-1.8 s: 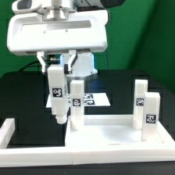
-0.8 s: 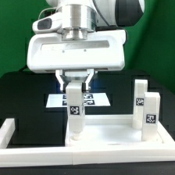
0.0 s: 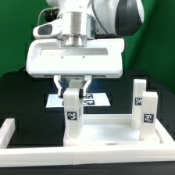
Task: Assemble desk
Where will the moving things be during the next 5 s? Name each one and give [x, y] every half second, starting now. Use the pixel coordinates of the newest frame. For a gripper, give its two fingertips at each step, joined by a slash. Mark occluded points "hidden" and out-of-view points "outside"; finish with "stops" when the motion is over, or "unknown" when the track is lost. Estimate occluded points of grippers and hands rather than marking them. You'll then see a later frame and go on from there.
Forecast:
white desk leg with markers: [73, 115] [74, 115] [74, 115] [74, 115] [74, 115] [74, 115] [74, 115] [75, 115] [76, 115] stops
gripper: [65, 98]/[79, 98] [66, 98]/[81, 99] [60, 98]/[87, 99] [58, 98]/[89, 99] [59, 98]/[90, 97] [61, 103]/[92, 102] [62, 102]/[87, 101] [69, 101]/[81, 103] [75, 101]/[78, 106] [81, 102]/[80, 106] [80, 95]/[97, 101]

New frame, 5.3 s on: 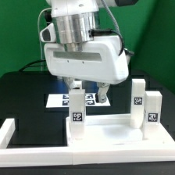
gripper: [77, 97]/[99, 102] [60, 104]/[90, 103] [69, 103]/[81, 104] [71, 103]/[77, 106] [73, 102]/[73, 107] [71, 101]/[90, 107] [62, 104]/[90, 105] [71, 104]/[83, 105] [76, 103]/[84, 106] [85, 104]/[84, 108] [81, 103]/[86, 109]

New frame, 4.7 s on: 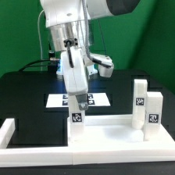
gripper: [84, 104]/[84, 108] [76, 104]/[92, 109] [70, 103]/[97, 105] [73, 104]/[92, 104] [76, 103]/[85, 106] [80, 103]/[81, 107] [72, 105]/[90, 110] [66, 106]/[95, 106] [71, 106]/[89, 106] [78, 105]/[87, 108] [81, 106]/[81, 110]

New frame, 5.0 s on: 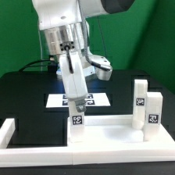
gripper: [81, 106]/[81, 110] [73, 103]/[92, 108] [63, 106]/[93, 105] [66, 108]/[84, 106] [72, 106]/[83, 108] [77, 106]/[79, 110] [78, 105]/[82, 111] [70, 109]/[94, 113] [65, 111]/[96, 110] [71, 111]/[84, 112] [76, 108]/[84, 111]

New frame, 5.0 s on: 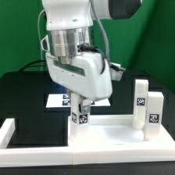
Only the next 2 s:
gripper: [76, 108]/[84, 111] [75, 108]/[75, 113] [78, 108]/[75, 114] [81, 105]/[74, 116] [88, 84]/[82, 92]

